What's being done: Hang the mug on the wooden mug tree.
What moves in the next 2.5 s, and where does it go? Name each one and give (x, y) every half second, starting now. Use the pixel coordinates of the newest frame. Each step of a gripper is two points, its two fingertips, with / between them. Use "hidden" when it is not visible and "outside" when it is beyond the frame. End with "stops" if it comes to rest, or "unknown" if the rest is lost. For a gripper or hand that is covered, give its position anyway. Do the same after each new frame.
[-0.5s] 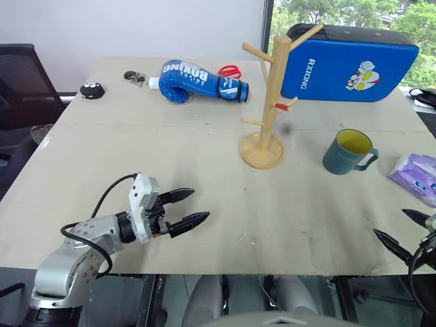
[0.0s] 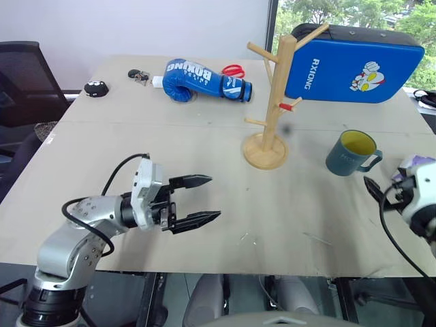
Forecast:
teal mug with yellow interior: (349, 152) (349, 152) (349, 152) (328, 144) (302, 134) (276, 123)
left gripper: (213, 178)/(221, 213) (216, 177)/(225, 212) (220, 176)/(230, 212) (202, 172)/(214, 206) (179, 169)/(194, 198) (156, 165)/(174, 191)
right gripper: (364, 176)/(398, 168) (361, 170)/(387, 161) (358, 163)/(377, 153) (341, 145)/(353, 137) (319, 124)/(327, 118) (296, 104)/(301, 98)

